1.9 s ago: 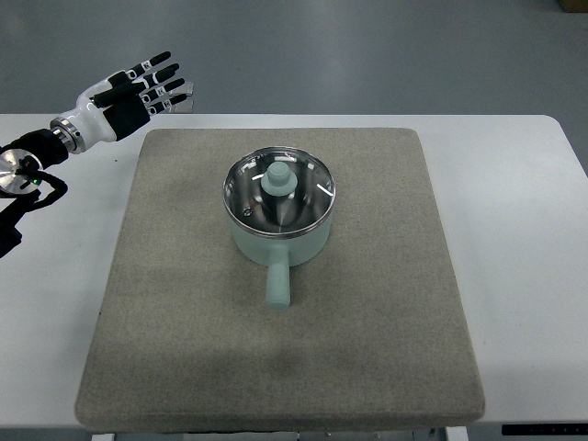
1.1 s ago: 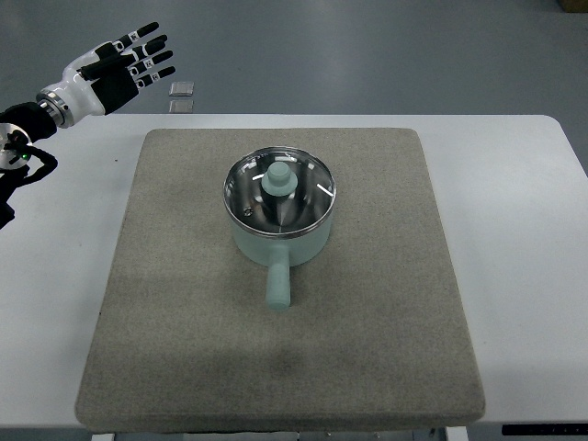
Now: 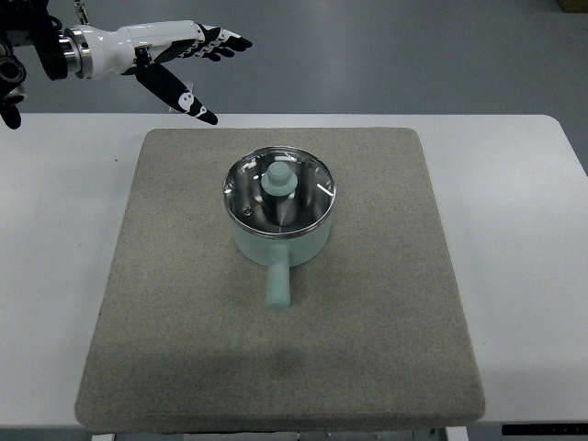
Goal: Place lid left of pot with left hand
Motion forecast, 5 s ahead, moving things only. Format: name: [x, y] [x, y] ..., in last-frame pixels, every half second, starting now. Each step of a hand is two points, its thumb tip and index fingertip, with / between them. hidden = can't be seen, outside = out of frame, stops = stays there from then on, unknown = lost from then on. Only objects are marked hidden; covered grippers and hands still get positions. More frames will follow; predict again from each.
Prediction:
glass lid with mint green knob: [279, 191] [279, 191] [279, 191] [279, 191] [279, 191] [279, 191] [279, 191] [278, 190] [285, 180] [285, 162] [237, 122]
white and black robot hand: [216, 122]/[251, 44] [222, 147]/[283, 95] [252, 179]/[325, 140] [255, 178]/[320, 150] [260, 184]/[317, 160] [260, 189]/[311, 169] [265, 186]/[300, 175] [269, 181]/[294, 176] [277, 170]/[300, 164] [277, 150]/[300, 144] [227, 112]/[249, 102]

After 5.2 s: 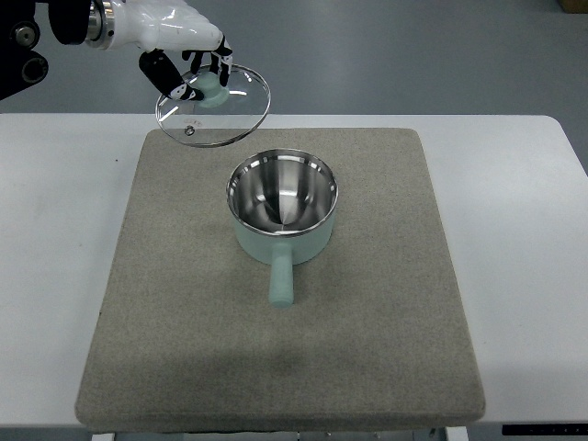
glass lid with mint green knob: [213, 105] [189, 139] [178, 166] [180, 180] stops
white and black robot hand: [202, 96]/[223, 85] [181, 133]/[199, 121] [170, 161]/[187, 150] [170, 172]/[191, 159] [160, 177]/[204, 126] [181, 143]/[197, 73] [192, 134]/[185, 73] [178, 111]/[157, 70] [162, 86]/[152, 54] [148, 74]/[146, 50] [150, 77]/[149, 60]

